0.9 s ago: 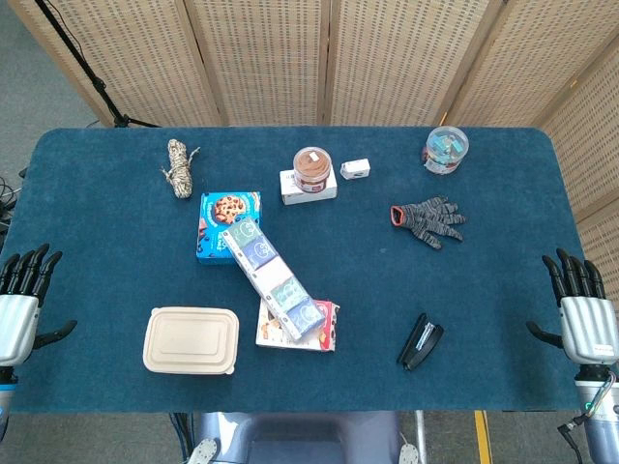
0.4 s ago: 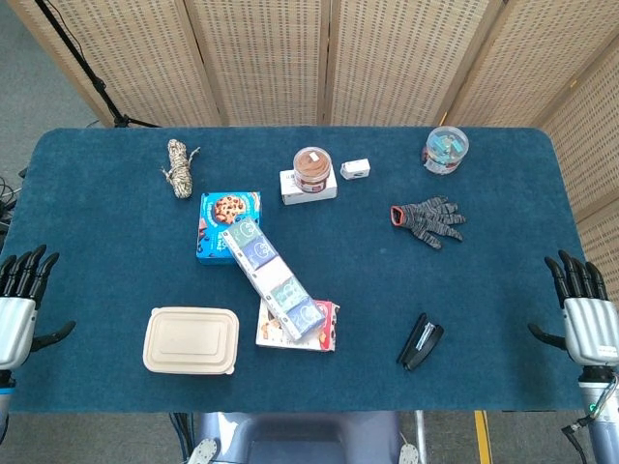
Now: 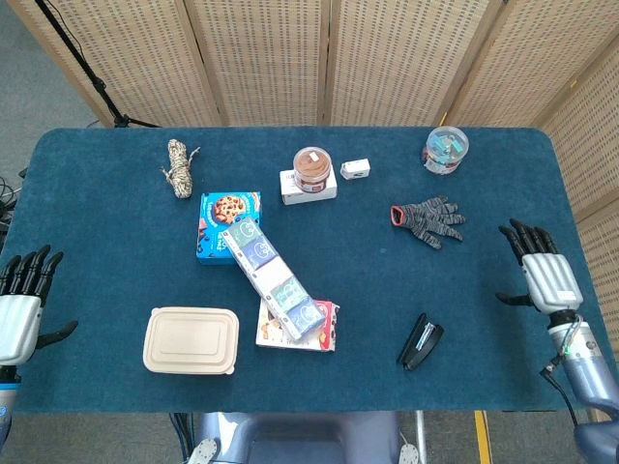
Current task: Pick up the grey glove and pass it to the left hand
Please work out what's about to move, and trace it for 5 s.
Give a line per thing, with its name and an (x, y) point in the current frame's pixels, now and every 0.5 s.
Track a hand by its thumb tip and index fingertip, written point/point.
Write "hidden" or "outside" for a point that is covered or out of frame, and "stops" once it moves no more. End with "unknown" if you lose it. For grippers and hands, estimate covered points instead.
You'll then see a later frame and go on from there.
grey glove with red cuff: (428, 219) (428, 219) (426, 220) (424, 218) (424, 217) (427, 221) (403, 212) (364, 221) (337, 233) (338, 240) (342, 243)
left robot hand: (77, 322)/(63, 252) (79, 319)/(64, 251) (75, 316)/(58, 247) (71, 314)/(52, 245) (70, 313)/(49, 245) (81, 313)/(65, 245) (131, 303)/(137, 233) (197, 305)/(226, 235) (252, 315)/(294, 246) (269, 316)/(314, 248) (268, 315)/(315, 249)
right robot hand: (496, 295)/(500, 227) (456, 258)/(452, 196) (421, 240)/(413, 184) (415, 232)/(410, 193) (418, 225)/(417, 205) (422, 227)/(420, 206) (401, 220)/(394, 196) (367, 230)/(356, 205) (341, 243)/(331, 215) (339, 249)/(331, 221) (342, 251)/(335, 225)

